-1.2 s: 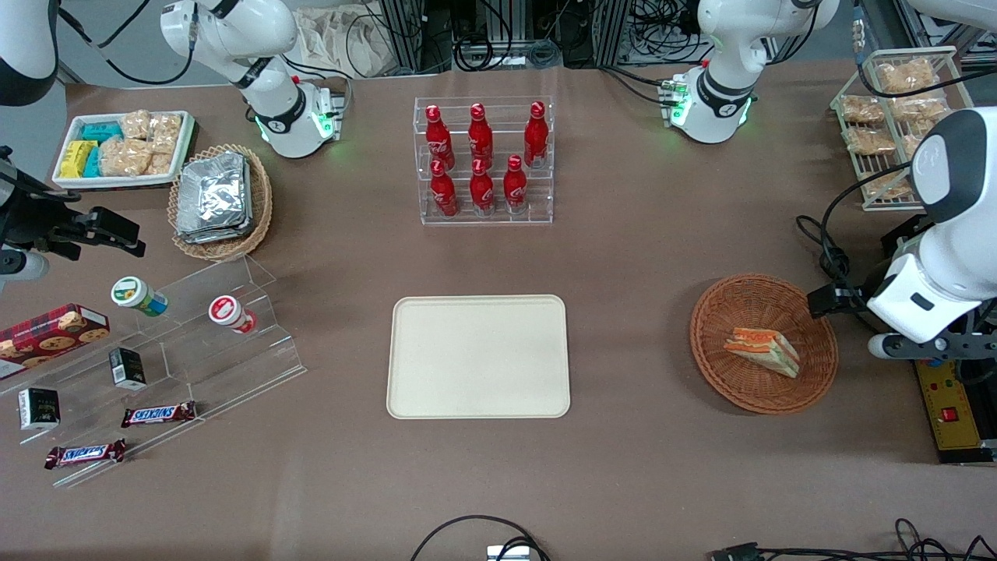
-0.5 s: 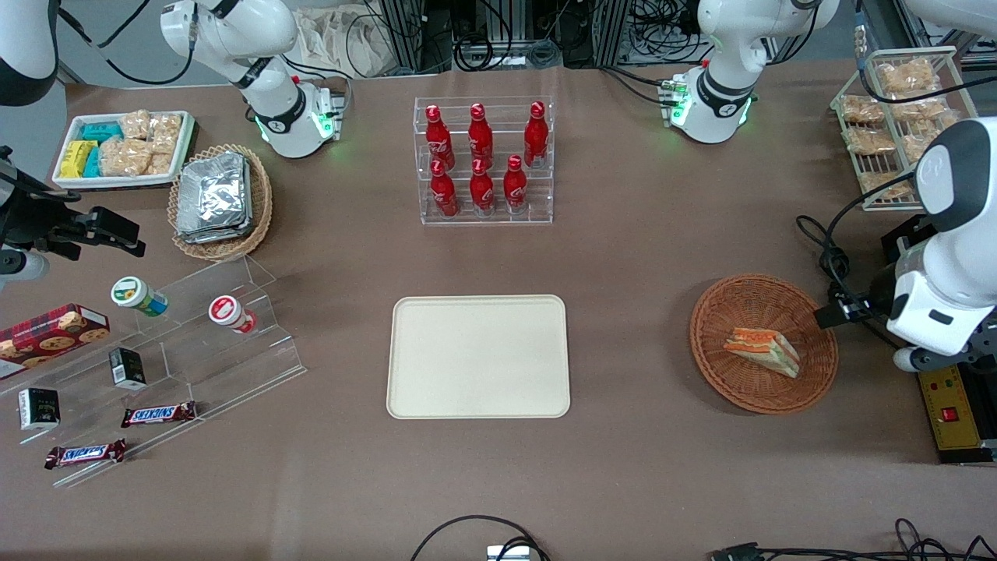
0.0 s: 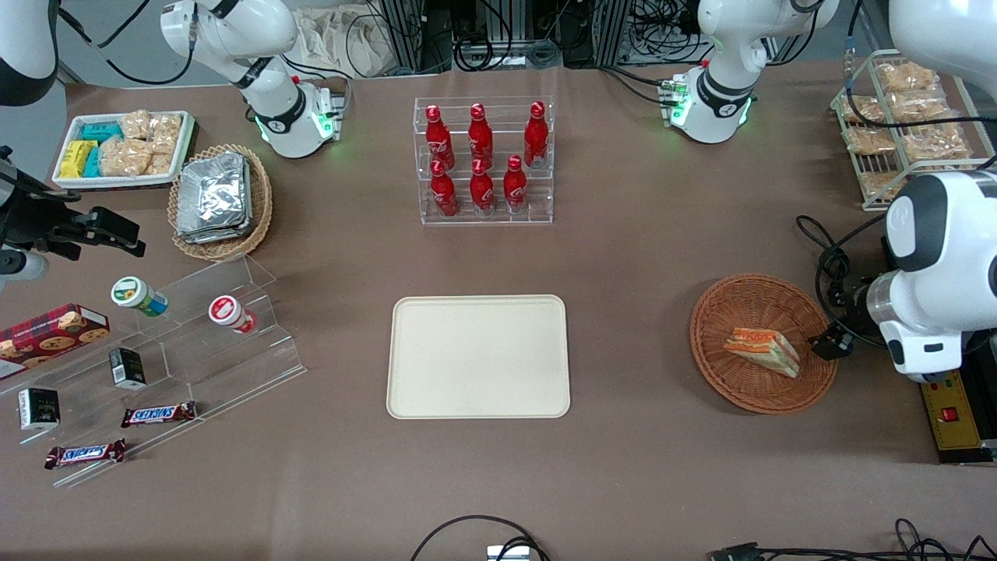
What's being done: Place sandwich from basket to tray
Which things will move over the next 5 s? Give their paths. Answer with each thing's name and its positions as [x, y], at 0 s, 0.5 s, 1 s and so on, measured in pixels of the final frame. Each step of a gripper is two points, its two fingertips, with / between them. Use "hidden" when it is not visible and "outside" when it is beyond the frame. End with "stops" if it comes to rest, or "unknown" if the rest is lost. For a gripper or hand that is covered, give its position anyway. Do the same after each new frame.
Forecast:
wrapped triangular sandwich: [763, 351] [763, 351] [763, 351] [763, 351] [764, 350] [764, 347] [756, 355] [708, 369] [627, 356] [575, 353] [557, 355]
gripper: [814, 341]/[843, 300] [818, 353]/[823, 306] [802, 368]/[796, 322] [777, 368]/[775, 323] [764, 365]/[770, 323] [764, 359]/[768, 337] [776, 360]/[779, 349] [705, 365]/[710, 359] [620, 340]/[626, 335] [564, 331]/[572, 328] [547, 339]/[555, 338]

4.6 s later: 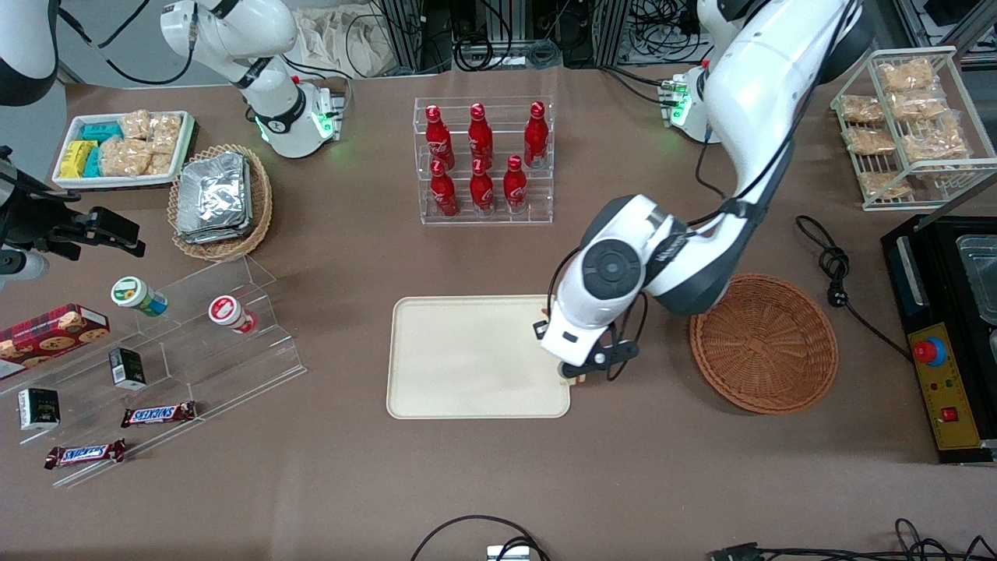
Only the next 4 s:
wrapped triangular sandwich: [567, 352] [556, 355] [545, 358] [533, 361] stops
gripper: [561, 334]/[568, 331] [547, 341]/[554, 340] [533, 350]/[543, 350] [518, 356]/[555, 355] [540, 376]/[581, 369] [616, 347]/[659, 336] [649, 325]/[696, 317] [737, 317]/[791, 317] [797, 304]/[857, 304]

